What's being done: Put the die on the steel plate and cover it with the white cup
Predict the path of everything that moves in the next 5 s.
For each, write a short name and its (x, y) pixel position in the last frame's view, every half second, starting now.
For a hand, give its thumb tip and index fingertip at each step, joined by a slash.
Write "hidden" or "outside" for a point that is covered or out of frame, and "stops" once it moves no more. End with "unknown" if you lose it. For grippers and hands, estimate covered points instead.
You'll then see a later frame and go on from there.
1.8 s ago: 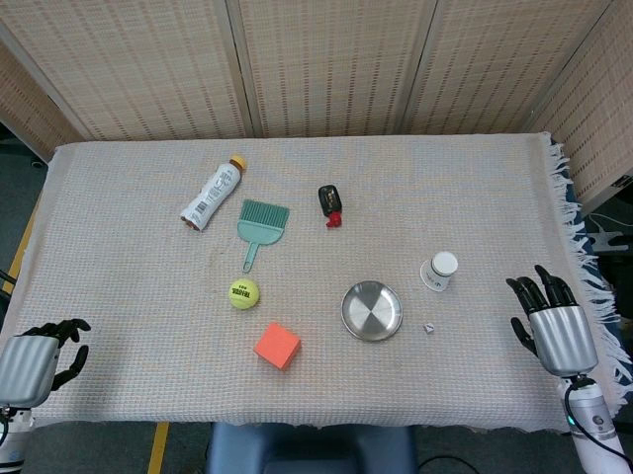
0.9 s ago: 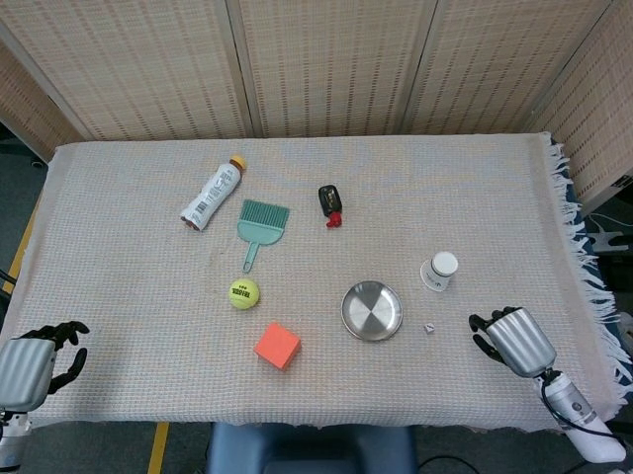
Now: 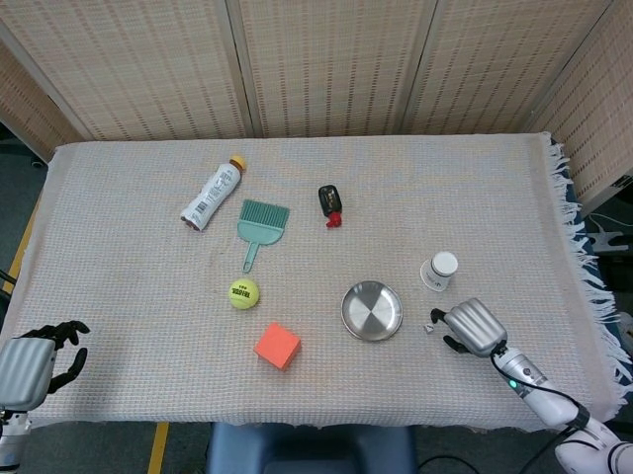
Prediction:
small white die: (428, 328) (428, 328) (428, 328) (429, 327) (422, 324) (391, 315) (376, 314) (368, 312) stops
right robot hand: (445, 338)/(434, 321) (439, 336)/(429, 320) (434, 335)/(424, 319) (433, 334)/(426, 321) (424, 330)/(420, 318) (399, 322)/(391, 305) (407, 313)/(392, 282) (424, 294)/(409, 256) (440, 281)/(429, 248) (442, 278)/(431, 256) (442, 280)/(435, 261)

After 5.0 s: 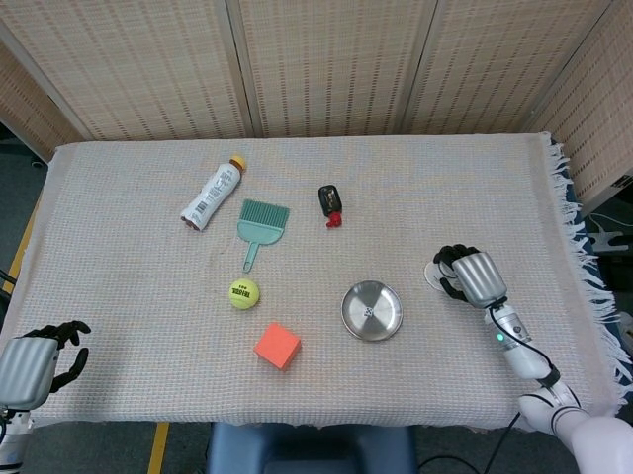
white paper cup: (444, 273) (426, 275) (394, 287) (372, 298) (369, 302) (367, 302) (366, 305) (373, 301) (373, 304) (375, 305) (379, 304)
right robot hand: (442, 280)/(435, 261) (426, 282)/(420, 265) (396, 292)/(390, 277) (374, 303)/(367, 288) (363, 305)/(356, 293) (355, 307)/(350, 298) (353, 312)/(349, 303) (361, 306)/(357, 298) (359, 313)/(356, 306) (361, 313)/(358, 306) (365, 308)/(362, 302)

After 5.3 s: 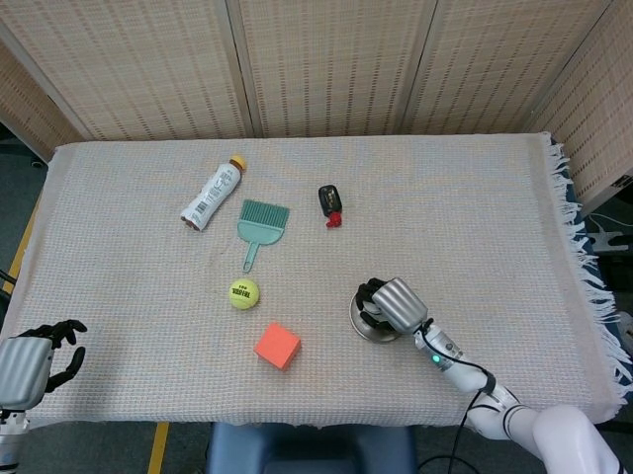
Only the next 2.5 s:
white paper cup: (377, 307) (377, 308) (396, 298) (465, 297) (477, 283) (463, 278)
right robot hand: (362, 314)/(360, 307) (362, 315)/(361, 309) (378, 301)/(377, 295) (447, 297)/(448, 290) (460, 280)/(462, 272) (455, 286)/(451, 261)

